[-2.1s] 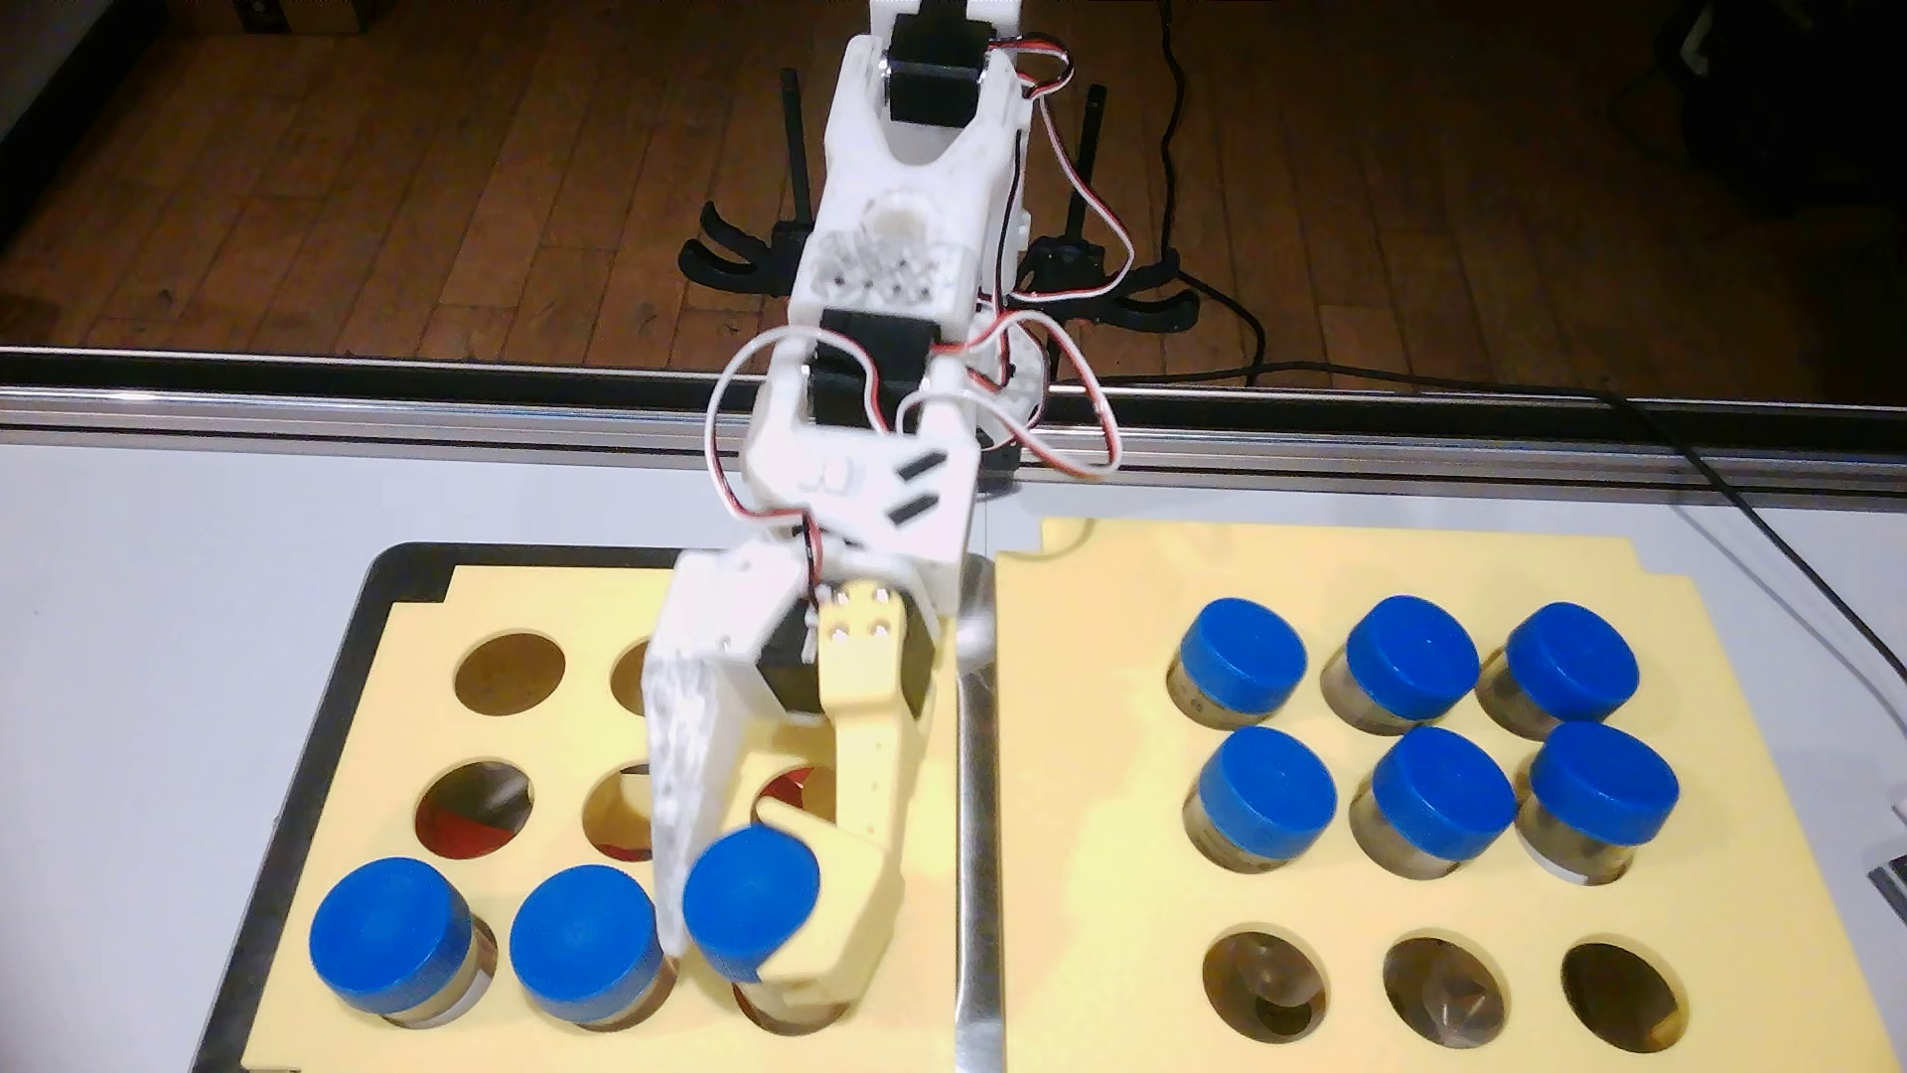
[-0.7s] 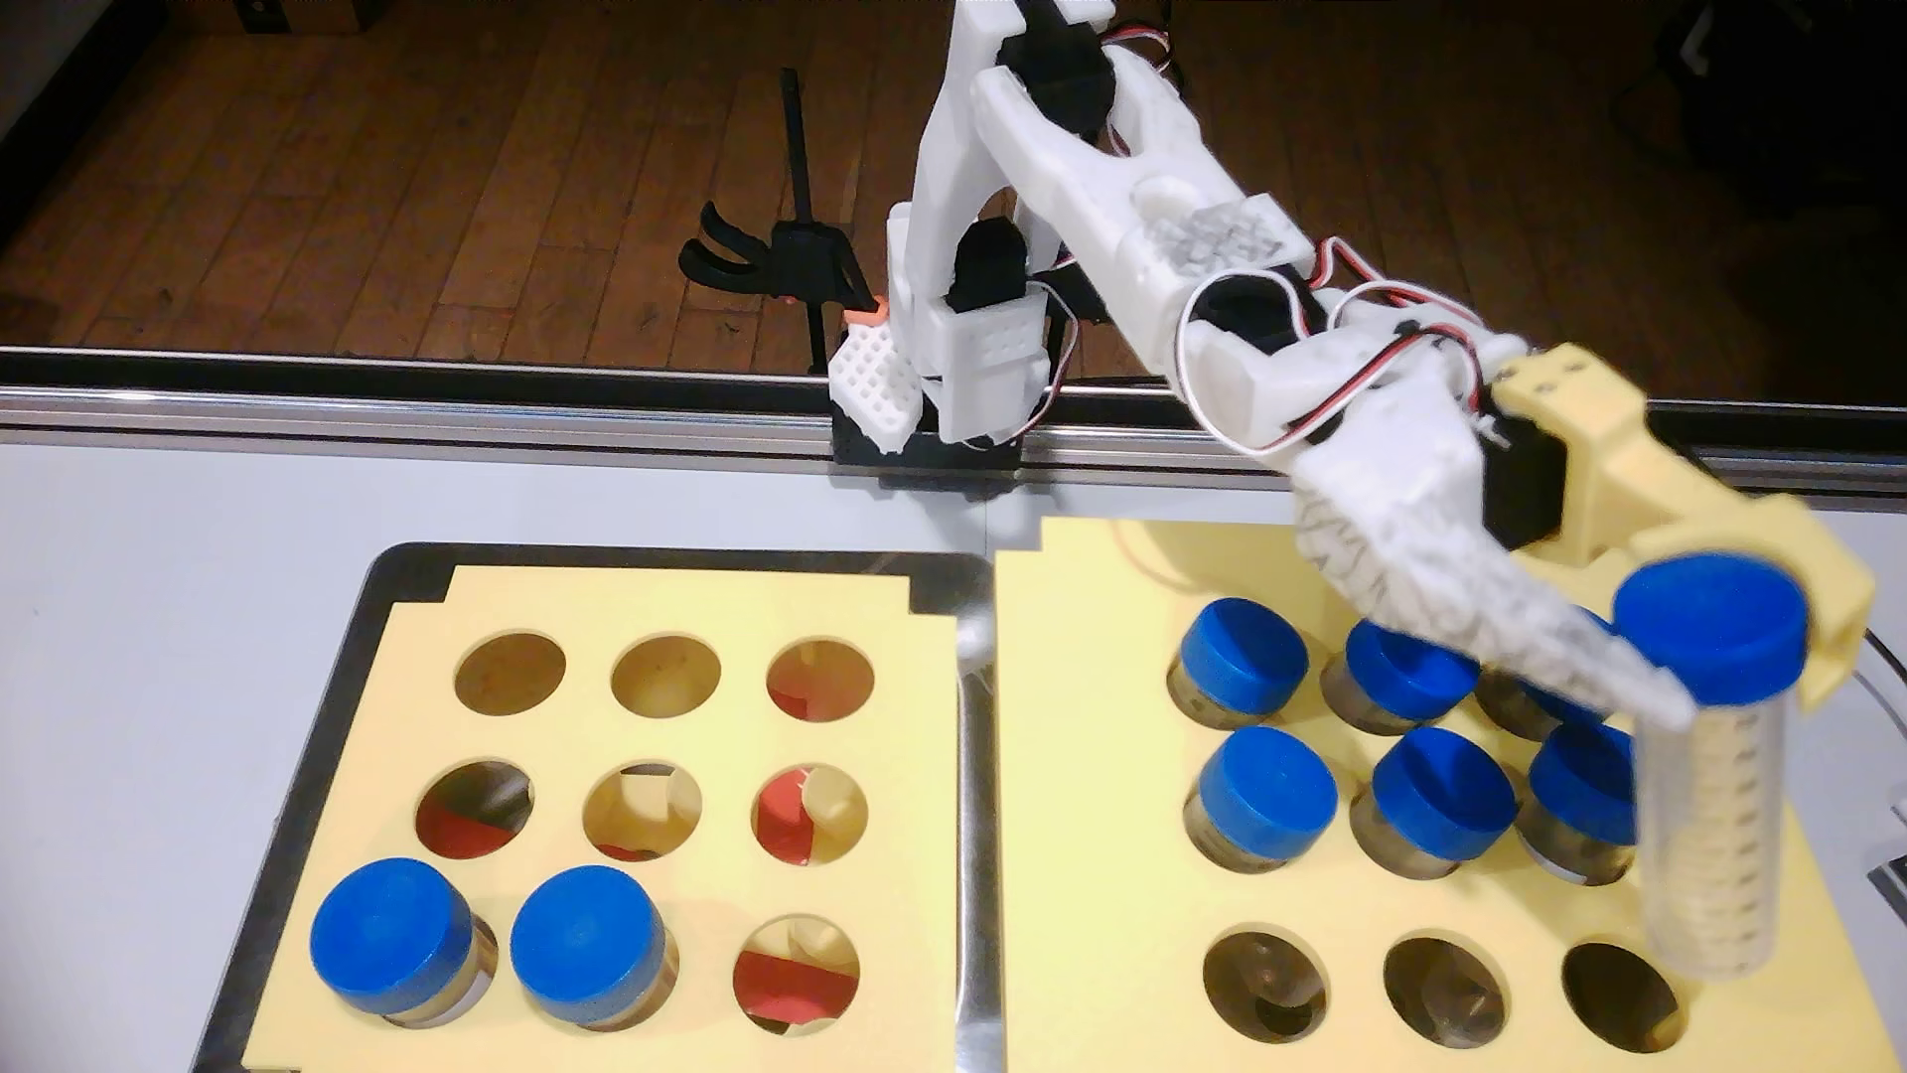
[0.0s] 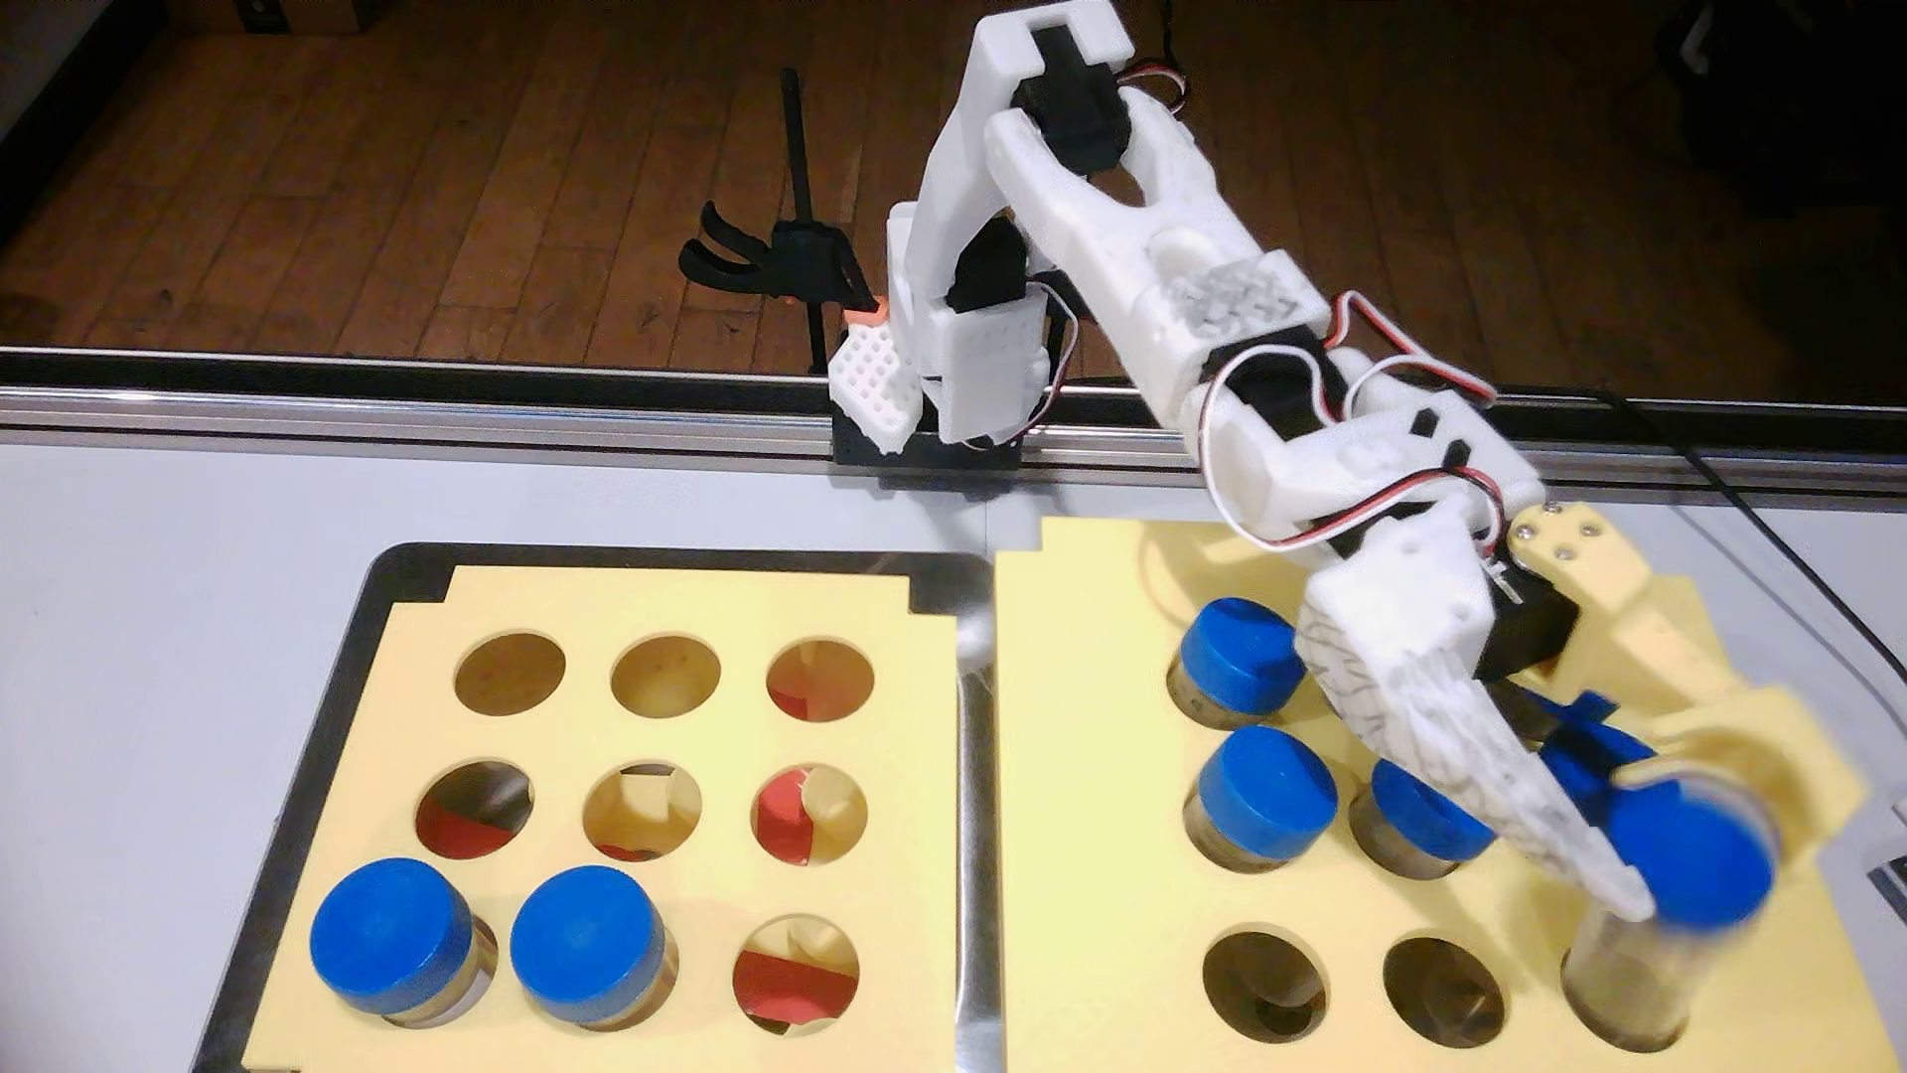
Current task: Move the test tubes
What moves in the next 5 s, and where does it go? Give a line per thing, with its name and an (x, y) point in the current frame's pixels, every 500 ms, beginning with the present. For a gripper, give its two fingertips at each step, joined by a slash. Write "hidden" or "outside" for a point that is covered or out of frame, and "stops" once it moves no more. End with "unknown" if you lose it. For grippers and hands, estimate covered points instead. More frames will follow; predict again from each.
clear test tube with blue cap: (1657, 921) (1633, 975) stops
clear test tube with blue cap: (602, 960) (602, 960) (602, 960) (602, 960) (602, 960) (590, 926) (897, 494) (1105, 542) (1268, 736) (1430, 930) (1463, 969)
white and yellow robot gripper: (1642, 912)/(1800, 858) (1210, 733)/(1561, 680) (644, 683)/(888, 736) (565, 830)/(800, 893) (516, 928)/(668, 989) (475, 900)/(569, 942) (770, 336)/(933, 310) (843, 327)/(1086, 290) (839, 490)/(1159, 459) (835, 653)/(1231, 628) (550, 725)/(818, 783)

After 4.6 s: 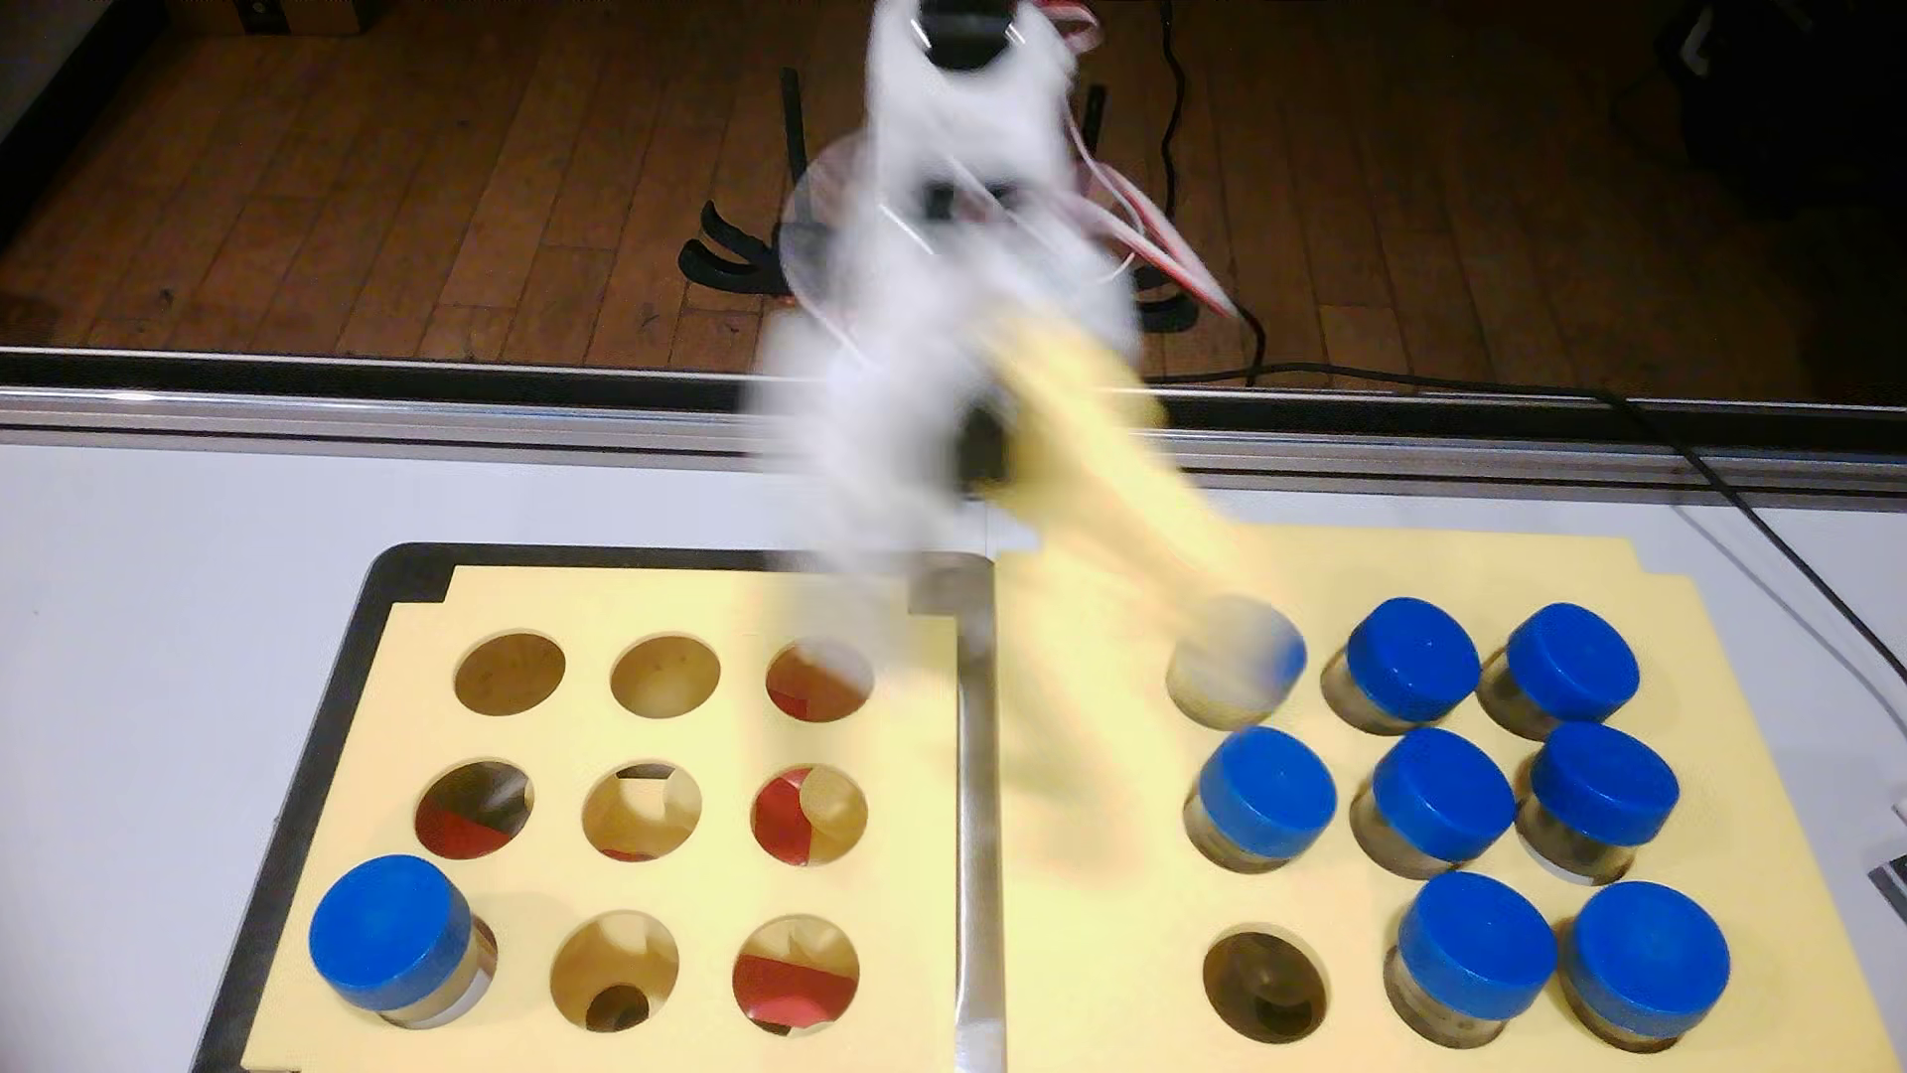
clear test tube with blue cap: (414, 954) (414, 954) (400, 917) (383, 871) (430, 842) (729, 880) (1029, 918) (1266, 963) stops
white and yellow robot gripper: (834, 686)/(1245, 662) (479, 735)/(712, 813) (355, 747)/(514, 828) (289, 749)/(401, 808) (299, 764)/(379, 804) (617, 831)/(722, 860) (935, 898)/(1066, 915) (1231, 948)/(1472, 918) (611, 164)/(849, 161) outside (748, 522)/(757, 536)

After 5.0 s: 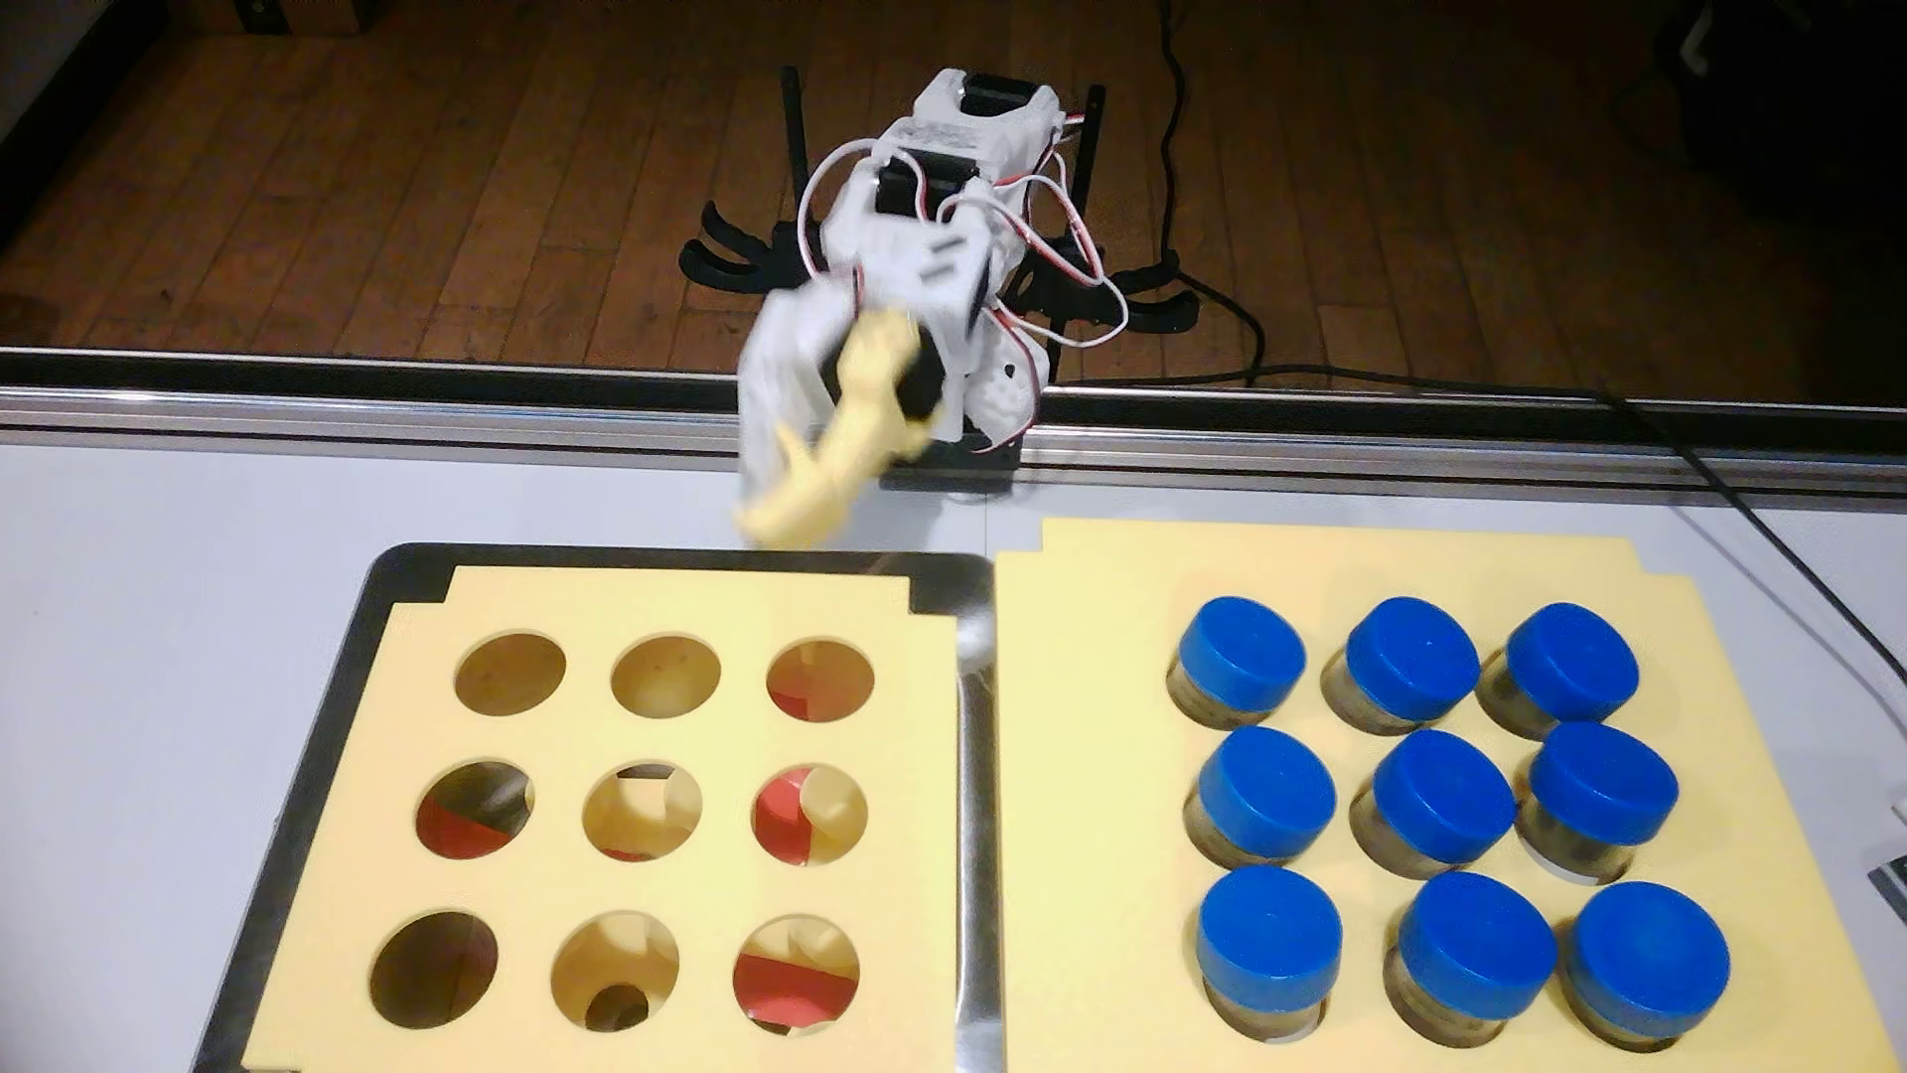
white and yellow robot gripper: (748, 522)/(757, 536) (824, 536)/(846, 546) (885, 548)/(918, 554) stops

